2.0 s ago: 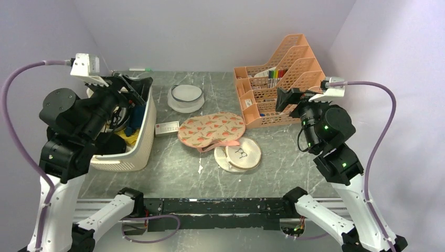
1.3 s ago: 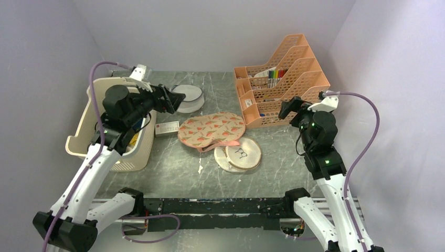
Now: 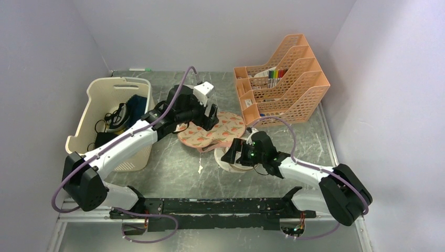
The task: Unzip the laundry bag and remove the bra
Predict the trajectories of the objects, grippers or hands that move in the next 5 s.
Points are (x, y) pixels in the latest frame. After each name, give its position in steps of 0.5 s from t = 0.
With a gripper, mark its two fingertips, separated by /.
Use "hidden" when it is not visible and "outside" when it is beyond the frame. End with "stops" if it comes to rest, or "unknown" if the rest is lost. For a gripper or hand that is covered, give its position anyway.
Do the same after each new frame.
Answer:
peach patterned laundry bag: (211, 131) (211, 132) (211, 132) (211, 132) (211, 132) (204, 148) (204, 152) (208, 153) (223, 159) (227, 165) (227, 166)
round cream mesh pouch: (238, 155) (260, 155) (274, 157) stops
robot's left gripper: (205, 110)/(219, 121) (207, 112)/(221, 123) (212, 117)/(225, 129) (207, 114)/(222, 125) (194, 101)/(212, 112) (192, 101)/(210, 111) (194, 104)/(211, 113) (193, 132)/(211, 134) (221, 147)/(236, 156) (211, 147)/(227, 156) (204, 151)/(220, 152)
robot's right gripper: (222, 159)/(236, 161) (252, 145)/(267, 157) (266, 134)/(281, 145) (229, 131)/(243, 134) (222, 126)/(238, 128) (205, 167)/(219, 164) (231, 137)/(251, 138) (247, 140)/(267, 142) (251, 140)/(272, 142) (259, 138)/(279, 142) (238, 164)/(258, 165)

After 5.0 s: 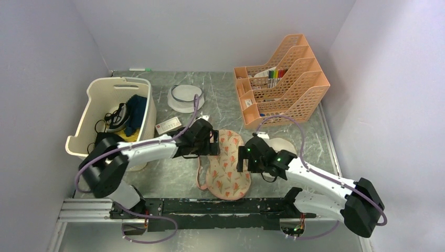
peach patterned laundry bag: (227, 166) (215, 164) (216, 164) (216, 164) (216, 164) (205, 159) (201, 156) stops
robot's left gripper: (203, 151)/(220, 152) (204, 127)/(221, 128) (189, 141)/(207, 143) (226, 150)/(243, 158) (234, 154)/(244, 162) (222, 145)/(223, 145) (220, 147)/(220, 147) stops
robot's right gripper: (237, 167)/(257, 167) (209, 169)/(224, 167) (235, 147)/(254, 146) (263, 138)/(279, 136) (282, 142)/(295, 140) (276, 139)/(291, 139) (238, 146)/(256, 143) (238, 145)/(250, 142) (232, 148)/(236, 145) (230, 148)/(234, 143) (230, 147)/(232, 145)

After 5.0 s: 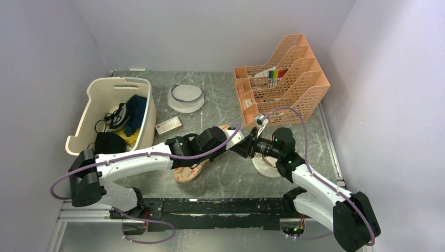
robot's left gripper: (219, 145)/(219, 145) (219, 145)/(219, 145) (219, 146)/(219, 146) (218, 148)/(220, 151) (210, 161)/(225, 167) (213, 181)/(228, 183) (198, 167)/(214, 168) (210, 163)/(225, 168) (220, 155)/(233, 160) (221, 162)/(223, 163) (216, 167)/(216, 167)
robot's right gripper: (230, 147)/(232, 145) (230, 147)/(231, 145) (236, 141)/(237, 141) (234, 144)/(235, 144) (235, 147)/(235, 147) (237, 157)/(237, 157) (235, 162)/(236, 162) (233, 162)/(234, 162) (232, 162)/(232, 162) (230, 164)/(231, 164) (235, 157)/(235, 157)

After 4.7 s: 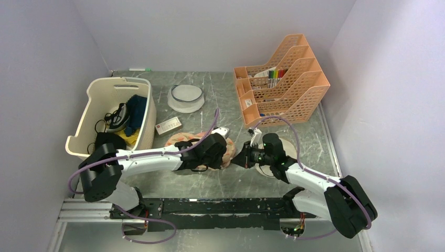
peach patterned laundry bag: (200, 150) (196, 153) (199, 156) (202, 157) (204, 156) (207, 151) stops
robot's left gripper: (222, 163)/(222, 163) (211, 168)/(217, 170) (224, 164)/(234, 169) (231, 170)/(233, 171) (223, 177)/(223, 177) (210, 173)/(216, 177) (216, 170)/(225, 175) (220, 175)/(221, 175) (217, 178)/(217, 178) (210, 180)/(210, 180) (205, 179)/(208, 181)
robot's right gripper: (231, 160)/(232, 160) (232, 160)/(233, 160) (233, 166)/(234, 165) (238, 171)/(238, 171) (239, 165)/(239, 165) (235, 167)/(236, 167) (230, 174)/(231, 173) (229, 176)/(230, 175) (230, 170)/(231, 170) (228, 163)/(228, 162) (224, 160)/(224, 160)

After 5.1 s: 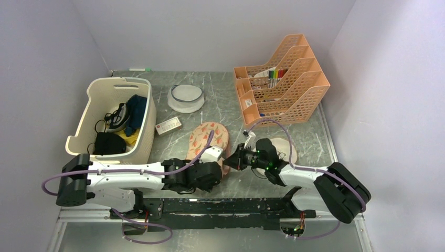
peach patterned laundry bag: (208, 154) (209, 159) (212, 158) (205, 159) (202, 160) (202, 162) (201, 163) (197, 163) (198, 160) (203, 155) (204, 153)
robot's left gripper: (205, 176)/(214, 181) (213, 171)/(222, 176) (208, 174)/(208, 174) (198, 174)/(198, 174) (186, 169)/(200, 172) (210, 162)/(225, 168) (220, 168)/(226, 171) (214, 170)/(214, 170) (206, 174)/(206, 174) (206, 166)/(213, 169) (202, 170)/(215, 177)
robot's right gripper: (223, 162)/(223, 162) (221, 168)/(222, 168) (224, 166)/(225, 166) (238, 156)/(239, 156) (233, 170)/(233, 170) (230, 169)/(231, 169) (231, 172)/(232, 172) (234, 169)/(234, 168) (237, 162)/(238, 162) (236, 169)/(236, 168) (234, 171)/(234, 171)

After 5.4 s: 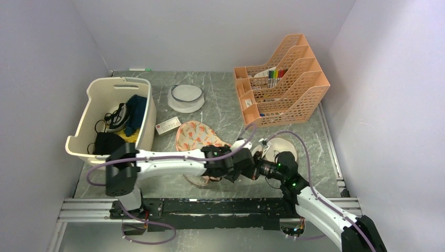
robot's left gripper: (223, 166)/(234, 174) (217, 172)/(218, 173) (211, 175)/(211, 175) (215, 177)/(215, 177) (218, 176)/(219, 176) (216, 176)/(225, 182) (210, 123)/(229, 130) (169, 77)/(189, 78) (153, 80)/(172, 79) (147, 81)/(165, 79) (146, 81)/(165, 79)
robot's right gripper: (234, 169)/(234, 169) (235, 171)/(235, 171) (235, 165)/(235, 165) (235, 161)/(236, 161) (238, 159)/(238, 159) (238, 161)/(239, 161) (239, 153)/(250, 152) (238, 152)/(253, 153) (211, 150)/(226, 144) (183, 163)/(195, 154) (182, 159)/(187, 155)

